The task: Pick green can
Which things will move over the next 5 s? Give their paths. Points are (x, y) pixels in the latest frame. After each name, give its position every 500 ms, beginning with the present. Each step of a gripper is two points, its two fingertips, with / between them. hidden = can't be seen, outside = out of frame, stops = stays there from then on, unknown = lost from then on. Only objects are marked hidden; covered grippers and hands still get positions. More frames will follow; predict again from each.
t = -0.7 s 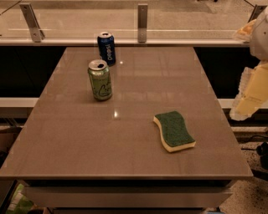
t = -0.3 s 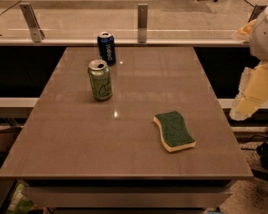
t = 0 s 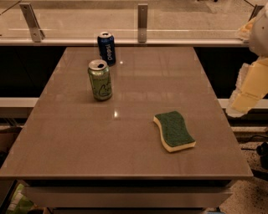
white gripper with yellow fingers: (232, 112)/(240, 33) (222, 107)/(242, 34) (212, 103)/(240, 37) (202, 101)/(234, 40) (190, 102)/(223, 46) (174, 102)/(211, 48) (164, 103)/(199, 51) (152, 107)/(185, 57) (139, 108)/(170, 61) (126, 109)/(157, 65) (116, 109)/(147, 67)

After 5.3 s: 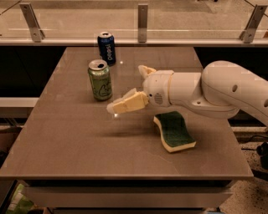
green soda can: (100, 80) (100, 80) (100, 80) (99, 80) (96, 81) (93, 82) (90, 84) (89, 84) (87, 84) (86, 77) (85, 67)
white gripper with yellow fingers: (109, 109)/(141, 68) (100, 106)/(131, 66) (91, 102)/(123, 62) (83, 98)/(115, 61) (76, 96)/(104, 62) (72, 92)/(95, 63) (75, 84)/(89, 67) (74, 83)/(89, 67) (72, 83)/(87, 66) (70, 76)/(86, 59) (69, 66)/(85, 48)

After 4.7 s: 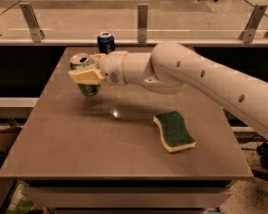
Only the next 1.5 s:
green soda can: (85, 74) (85, 63) (84, 52) (84, 44)
white gripper with yellow fingers: (70, 74)/(85, 56) (69, 63)/(85, 44) (68, 52)/(84, 31) (68, 44)/(84, 23)

